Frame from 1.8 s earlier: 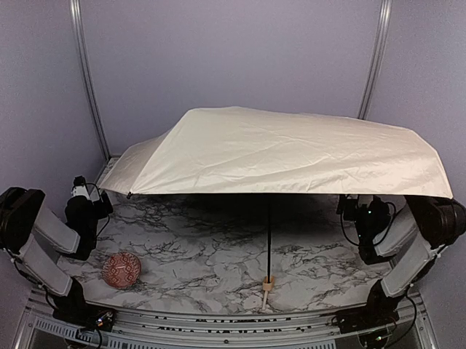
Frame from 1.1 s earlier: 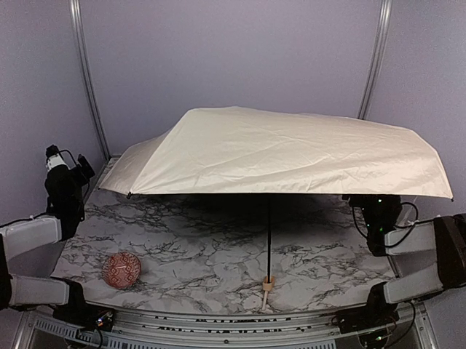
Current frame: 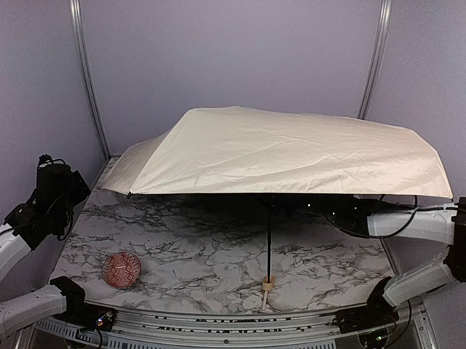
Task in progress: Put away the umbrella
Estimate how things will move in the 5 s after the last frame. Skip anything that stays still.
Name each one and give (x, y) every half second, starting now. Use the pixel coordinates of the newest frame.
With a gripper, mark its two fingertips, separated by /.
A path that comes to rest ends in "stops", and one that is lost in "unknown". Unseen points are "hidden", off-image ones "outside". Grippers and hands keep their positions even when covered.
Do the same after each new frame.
beige umbrella with black lining: (275, 164) (275, 126) (270, 95) (254, 91) (246, 95) (261, 98) (288, 103) (290, 108) (271, 112) (256, 114) (253, 103)
robot's left gripper: (58, 192)/(79, 178) (57, 191)/(78, 177) (122, 187)/(139, 188) (236, 189)/(256, 202) (245, 190)/(247, 191) (245, 200)/(247, 201) (246, 190)/(247, 191) (245, 202)/(246, 202) (244, 204)/(245, 204) (242, 210)/(249, 212) (248, 209)/(250, 210)
robot's right gripper: (255, 194)/(267, 188) (266, 163)/(268, 163) (269, 116)/(271, 117) (242, 130)/(244, 130) (242, 130)/(245, 131) (239, 133)/(261, 137) (255, 127)/(275, 123) (264, 148)/(284, 150) (254, 157)/(266, 161) (247, 151)/(247, 152) (240, 143)/(240, 144)

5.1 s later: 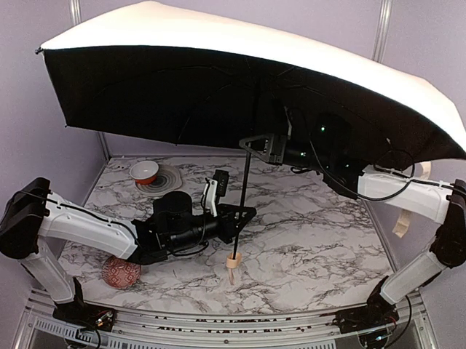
beige umbrella with black lining: (251, 100) (255, 98) (251, 100) (247, 100) (247, 100) (246, 100) (247, 105) (245, 123) (249, 120) (245, 128) (252, 129)
robot's left gripper: (253, 210)/(254, 211) (254, 212)/(255, 213) (251, 214)/(252, 214) (250, 215)/(251, 215) (250, 214)/(252, 214) (250, 213)/(251, 214) (250, 214)/(251, 214) (249, 212)/(250, 213) (248, 206)/(250, 206) (245, 211)/(247, 211) (233, 212)/(250, 216)
robot's right gripper: (240, 143)/(240, 143) (254, 108)/(257, 114) (258, 103)/(260, 111) (255, 108)/(257, 116) (253, 104)/(254, 111) (251, 105)/(251, 108) (252, 105)/(253, 109) (254, 107)/(255, 108) (251, 116)/(262, 122) (245, 133)/(254, 136) (242, 130)/(244, 130)

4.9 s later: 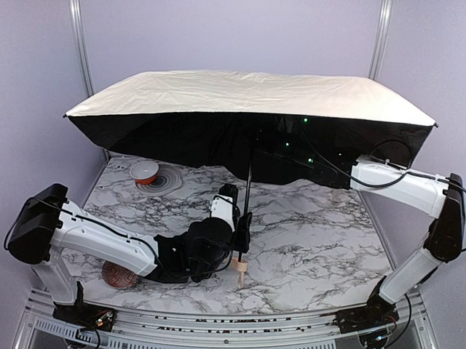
beige umbrella with black lining: (251, 132) (256, 116) (256, 118) (253, 124) (251, 133) (251, 134) (251, 135) (251, 141) (245, 158) (244, 201) (289, 146)
robot's left gripper: (238, 212)/(250, 214) (237, 208)/(256, 215) (252, 211)/(253, 211) (247, 207)/(248, 207) (242, 215)/(243, 215) (241, 216)/(243, 217) (242, 217)/(243, 217) (237, 223)/(238, 224) (234, 216)/(235, 216) (242, 198)/(242, 199) (233, 203)/(249, 210)
robot's right gripper: (244, 132)/(246, 132) (240, 112)/(241, 113) (239, 110)/(241, 112) (248, 107)/(256, 113) (252, 129)/(267, 138) (252, 126)/(261, 133) (250, 123)/(255, 126) (241, 137)/(244, 138) (237, 141)/(240, 140) (230, 193)/(233, 191) (272, 145)/(276, 146)

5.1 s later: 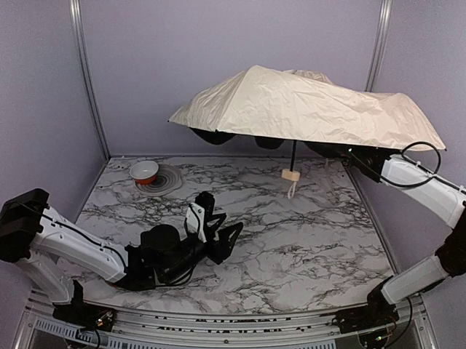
beige umbrella with black lining: (306, 120) (317, 150) (328, 181) (304, 192) (267, 194) (235, 196) (225, 198) (228, 223) (227, 235) (224, 244) (247, 240)
robot's left gripper: (226, 215)/(242, 223) (158, 196)/(176, 199) (177, 195)/(202, 207) (225, 179)/(249, 200) (227, 185)/(231, 187) (188, 173)/(191, 173) (188, 168)/(190, 169) (235, 191)/(237, 193) (251, 203)/(252, 205) (237, 203)/(250, 218) (184, 184)/(202, 213)
robot's right gripper: (289, 120)/(292, 121) (317, 102)/(321, 100) (298, 160)/(299, 154) (253, 202)/(254, 196) (243, 225)/(246, 198) (299, 209)/(318, 186) (327, 159)/(344, 131) (244, 229)/(239, 190) (246, 227)/(245, 202) (251, 229)/(252, 220) (268, 212)/(270, 206)

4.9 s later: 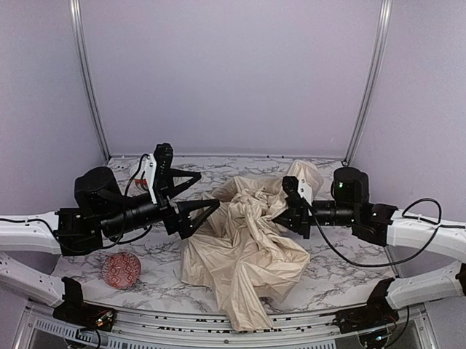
beige umbrella with black lining: (249, 238) (240, 244) (243, 247) (246, 250) (246, 251) (245, 252) (245, 252) (265, 180) (270, 141) (238, 251) (234, 254)
robot's left gripper: (200, 176)/(219, 202) (173, 226)/(194, 249) (188, 241)/(206, 259) (217, 244)/(224, 252) (195, 224)/(209, 238) (207, 230)/(221, 250) (216, 237)/(229, 260) (184, 216)/(202, 236) (172, 210)/(192, 228) (166, 217)/(185, 234) (182, 226)/(201, 245)
robot's right gripper: (266, 216)/(268, 209) (265, 214)/(268, 199) (247, 242)/(249, 213) (233, 263)/(232, 243) (240, 224)/(245, 198) (276, 255)/(287, 240) (273, 264)/(278, 257) (280, 219)/(280, 218) (281, 165)/(282, 164) (264, 274)/(264, 270) (265, 268)/(267, 240)

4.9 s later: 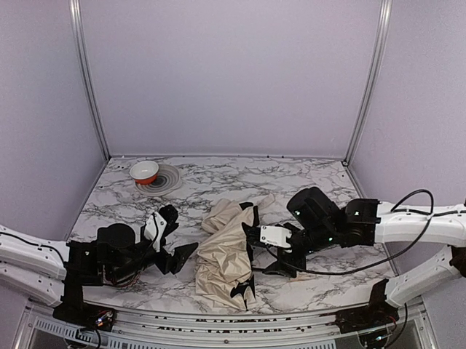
robot's left gripper: (178, 226)/(197, 245) (209, 219)/(227, 241) (247, 253)/(250, 264) (241, 272)/(244, 281) (241, 272)/(244, 281) (241, 271)/(244, 281) (230, 238)/(242, 264) (225, 192)/(241, 218) (245, 190)/(245, 190) (234, 182)/(234, 182) (231, 182)/(231, 182)
robot's right gripper: (264, 273)/(265, 247) (273, 192)/(285, 182) (269, 196)/(280, 189) (261, 207)/(272, 212) (246, 203)/(249, 206) (243, 176)/(243, 176) (242, 148)/(242, 148) (234, 168)/(234, 168) (234, 194)/(233, 183) (268, 258)/(271, 230) (263, 287)/(262, 271)

